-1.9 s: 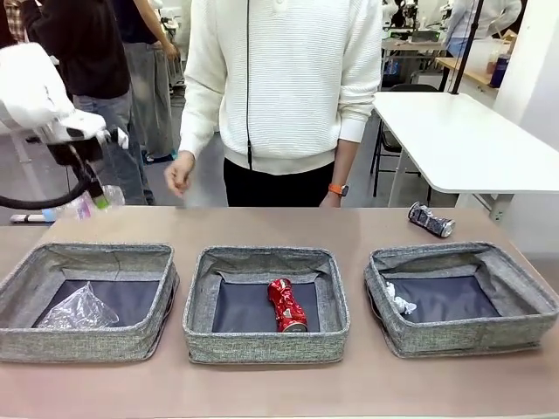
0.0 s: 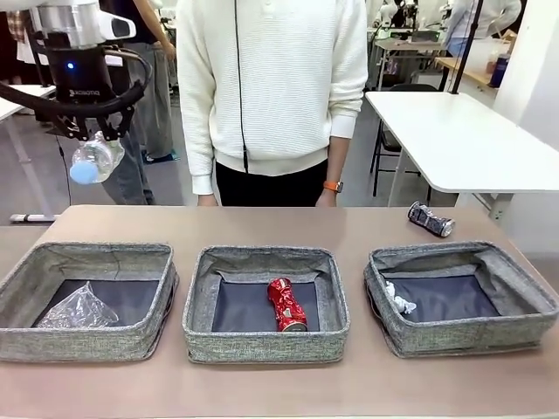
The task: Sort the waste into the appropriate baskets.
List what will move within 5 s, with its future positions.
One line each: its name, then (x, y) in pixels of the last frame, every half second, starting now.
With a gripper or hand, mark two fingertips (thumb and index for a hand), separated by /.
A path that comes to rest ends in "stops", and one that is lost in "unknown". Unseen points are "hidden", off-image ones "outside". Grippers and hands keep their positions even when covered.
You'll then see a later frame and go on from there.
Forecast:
clear plastic bottle with blue cap: (99, 158) (100, 160) (137, 129) (232, 85) (275, 65) (282, 61) stops
hand on the left: (214, 216)/(208, 229) (223, 216)/(217, 229) (224, 215)/(218, 228) (224, 213)/(218, 227) (223, 213)/(217, 226) (223, 213)/(217, 226) (223, 213)/(217, 226) (224, 213)/(218, 226) (225, 213)/(219, 226) (226, 210)/(219, 221) (228, 206)/(219, 214)
robot's left gripper: (99, 173)/(87, 173) (113, 160)/(100, 160) (157, 126)/(143, 127) (252, 88)/(237, 90) (284, 72)/(269, 75) stops

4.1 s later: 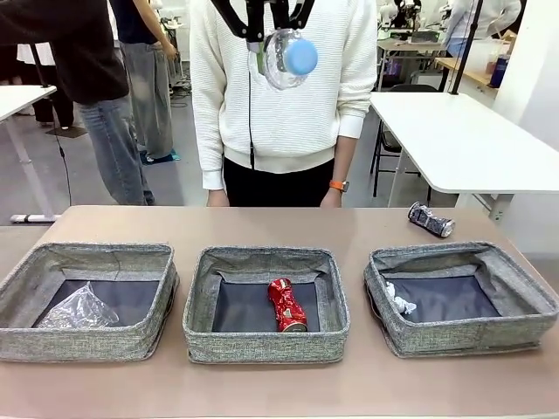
clear plastic bottle with blue cap: (286, 59) (286, 59) (286, 59) (286, 59) (286, 59) (205, 86) (113, 177) (91, 227) (105, 260) (120, 304) (119, 304)
hand on the left: (225, 213)/(219, 226) (227, 209)/(219, 220) (228, 205)/(219, 213) (181, 191)/(149, 206) (165, 187)/(124, 204) (167, 188)/(126, 205) (165, 187)/(125, 205) (164, 187)/(126, 205) (165, 188)/(127, 207) (171, 191)/(137, 209) (204, 201)/(190, 215)
robot's left gripper: (283, 71)/(268, 73) (283, 71)/(268, 73) (283, 71)/(268, 73) (283, 71)/(268, 73) (283, 71)/(268, 73) (227, 86)/(212, 85) (100, 185)/(85, 189) (101, 237)/(88, 242) (111, 222)/(81, 235) (118, 208)/(64, 231) (152, 136)/(107, 175)

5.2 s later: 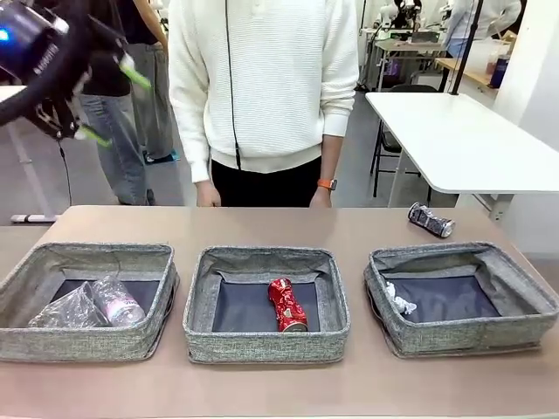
hand on the left: (218, 205)/(211, 217) (211, 215)/(206, 227) (215, 216)/(209, 228) (228, 215)/(222, 228) stops
hand on the right: (308, 213)/(313, 226) (310, 215)/(314, 228) (314, 215)/(318, 228) (322, 215)/(325, 228) (337, 206)/(347, 220) (358, 190)/(377, 205) (378, 174)/(407, 190) stops
robot's left gripper: (144, 80)/(112, 135) (17, 52)/(35, 129) outside stops
robot's right gripper: outside outside outside outside outside outside outside outside (456, 201)/(440, 163) (499, 212)/(465, 207) (497, 213)/(465, 210)

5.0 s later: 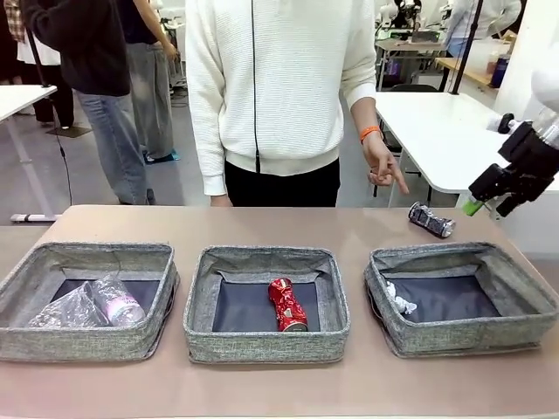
crushed black Pepsi can: (431, 220) (431, 220) (431, 220) (431, 220) (431, 220) (433, 219) (445, 192) (460, 168) (430, 144) (371, 122) (311, 99)
hand on the right: (382, 176)/(407, 193) (381, 177)/(406, 194) (381, 176)/(406, 193) (381, 176)/(405, 194) (381, 176)/(405, 194) (382, 175)/(407, 193) (378, 174)/(404, 192) (340, 199)/(353, 213) (324, 210)/(331, 222) (323, 211)/(328, 224) (321, 212)/(326, 225)
robot's right gripper: (497, 213)/(465, 210) (455, 188)/(433, 193) (443, 209)/(424, 212) (437, 218)/(420, 220) (429, 221)/(423, 222) (431, 220)/(424, 222) (443, 196)/(435, 195) (466, 155)/(453, 149) (451, 164)/(438, 157) (375, 131)/(357, 126) (304, 116)/(282, 112)

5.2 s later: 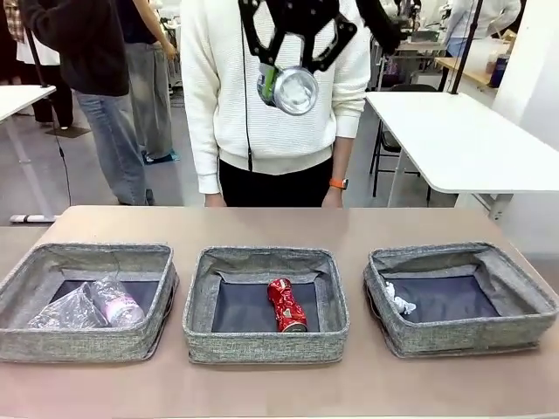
crushed black Pepsi can: (287, 90) (281, 71) (280, 71) (280, 71) (280, 71) (280, 71) (279, 76) (274, 104) (282, 238) (286, 250) (271, 272)
hand on the right: (321, 212)/(325, 225) (326, 215)/(330, 228) (328, 216)/(331, 229) (326, 215)/(329, 228) (316, 205)/(316, 219) (287, 189)/(285, 208) (273, 204)/(282, 231) stops
robot's right gripper: (293, 100)/(271, 94) (284, 81)/(261, 75) (285, 83)/(261, 77) (284, 83)/(261, 77) (284, 83)/(261, 77) (284, 83)/(261, 77) (284, 83)/(261, 77) (281, 101)/(259, 95) (285, 253)/(269, 250) (287, 247)/(271, 243) (296, 251)/(266, 245)

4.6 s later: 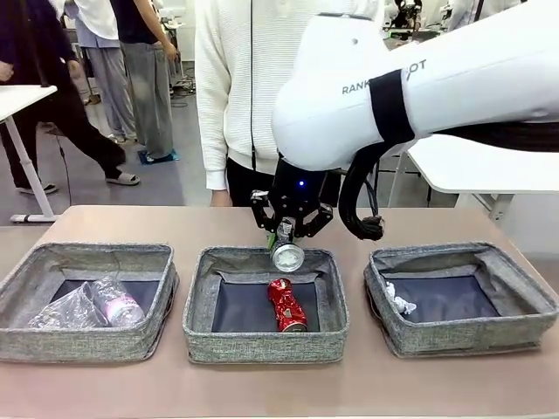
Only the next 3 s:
crushed black Pepsi can: (286, 247) (267, 278) (253, 303) stops
hand on the left: (229, 213)/(223, 225) (227, 213)/(221, 225) (224, 214)/(218, 226) (216, 216)/(210, 228) stops
hand on the right: (274, 204)/(284, 230) (275, 202)/(283, 227) (285, 203)/(292, 224) (316, 210)/(320, 223) stops
robot's right gripper: (289, 248)/(270, 244) (299, 251)/(264, 244) (306, 251)/(258, 241) (306, 213)/(262, 181) (494, 178)/(487, 109) (507, 197)/(502, 131) (504, 191)/(499, 125)

